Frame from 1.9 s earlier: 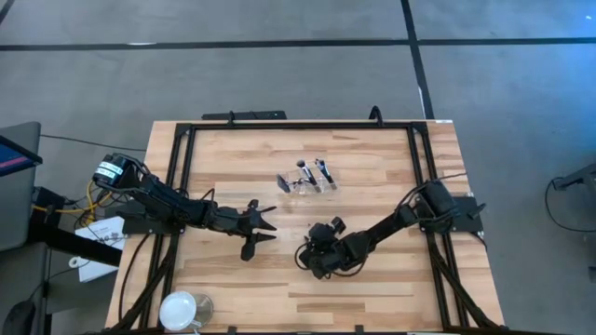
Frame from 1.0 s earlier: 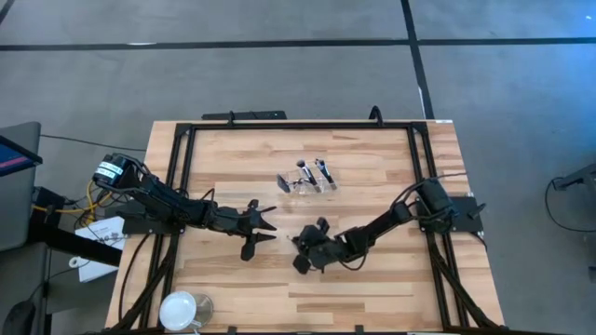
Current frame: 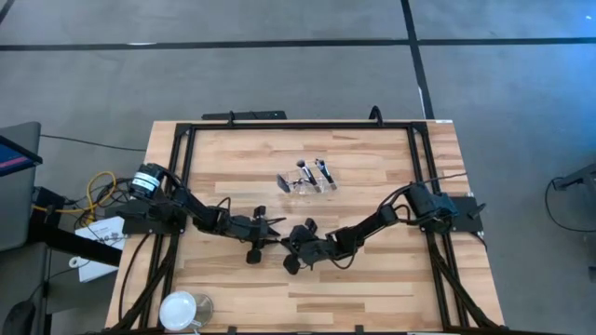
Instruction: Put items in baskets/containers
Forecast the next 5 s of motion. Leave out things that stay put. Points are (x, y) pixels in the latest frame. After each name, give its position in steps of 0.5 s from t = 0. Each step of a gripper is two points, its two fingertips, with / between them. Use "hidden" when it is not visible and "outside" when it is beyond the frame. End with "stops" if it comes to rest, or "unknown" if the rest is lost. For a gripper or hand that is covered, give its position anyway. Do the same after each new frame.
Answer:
pale slim makeup brush: (286, 243) (285, 247) (285, 245) (291, 227) (294, 212) (296, 198) (299, 188) stops
thin black makeup brush: (275, 221) (276, 224) (276, 224) (275, 211) (281, 198) (287, 186) (291, 178) stops
robot's left gripper: (280, 236)/(279, 242) (278, 246)/(278, 247) (279, 250)/(279, 250) (276, 211)/(276, 211) (274, 164)/(273, 164) (277, 172)/(277, 172) (280, 175)/(277, 175) (274, 164)/(274, 169) (237, 191)/(237, 198) (229, 197)/(227, 204) (220, 191)/(219, 198)
robot's right gripper: (281, 244)/(281, 244) (280, 245)/(280, 243) (282, 243)/(285, 236) (307, 235)/(309, 226) (310, 242)/(311, 233) (308, 238)/(310, 230) (308, 238)/(310, 230) (311, 239)/(312, 230) (345, 224)/(347, 215) (360, 220)/(360, 212) (366, 201)/(366, 193)

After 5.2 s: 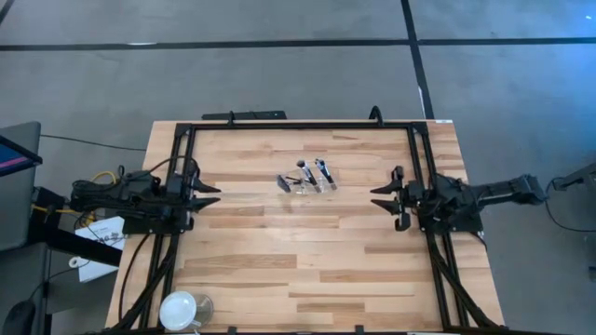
robot's left gripper: (221, 192)/(220, 198) (229, 195)/(228, 202) (234, 200)/(234, 206) (238, 204)/(238, 210) (239, 205)/(239, 211) (239, 201)/(238, 208) (238, 200)/(237, 206) (238, 200)/(237, 206) (236, 199)/(235, 205) (222, 190)/(221, 197) (223, 191)/(222, 197)

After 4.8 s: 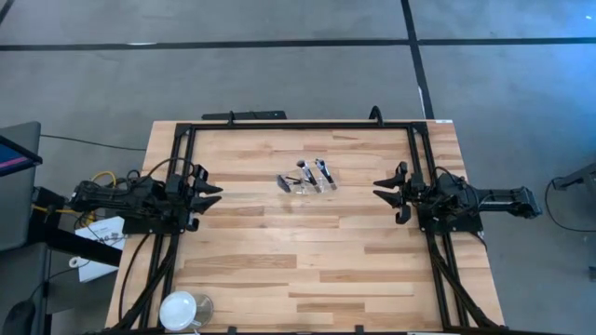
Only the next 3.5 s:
robot's left gripper: (222, 190)/(221, 197) (227, 193)/(226, 199) (234, 197)/(233, 203) stops

